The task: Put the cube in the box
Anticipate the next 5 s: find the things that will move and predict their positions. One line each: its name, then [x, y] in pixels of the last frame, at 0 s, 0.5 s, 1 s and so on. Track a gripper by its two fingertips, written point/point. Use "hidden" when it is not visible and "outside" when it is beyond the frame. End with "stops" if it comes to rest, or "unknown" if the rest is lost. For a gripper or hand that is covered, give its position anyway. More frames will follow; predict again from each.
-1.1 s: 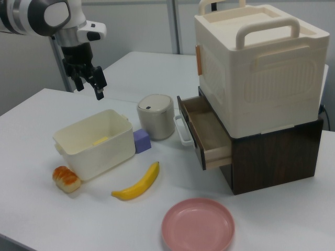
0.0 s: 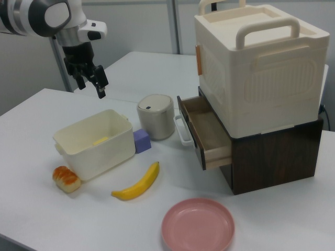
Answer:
gripper: [102, 97]/[84, 89] [117, 99]/[101, 89] [138, 115]/[126, 103] [142, 127]/[132, 113] [146, 131]/[136, 117] [147, 133]/[136, 120] [144, 136]/[133, 123] [143, 138]/[133, 125] [142, 142]/[132, 130] [143, 143]/[133, 130] [143, 147]/[134, 135]

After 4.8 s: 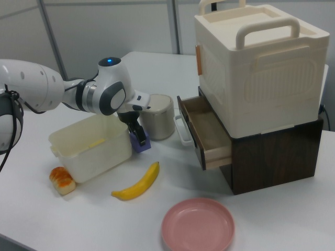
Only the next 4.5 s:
purple cube: [140, 141] [140, 137] [139, 129] [132, 103] [112, 106] [93, 109] [93, 127] [97, 146] stops
gripper: [143, 145]/[133, 132] [142, 146]/[136, 138] [143, 133]/[136, 126] [135, 108]/[128, 101] [108, 98]/[101, 92] [94, 112]/[85, 108] [96, 112]/[81, 105] [103, 94]/[89, 85] [116, 94]/[99, 87] [116, 97]/[97, 89]

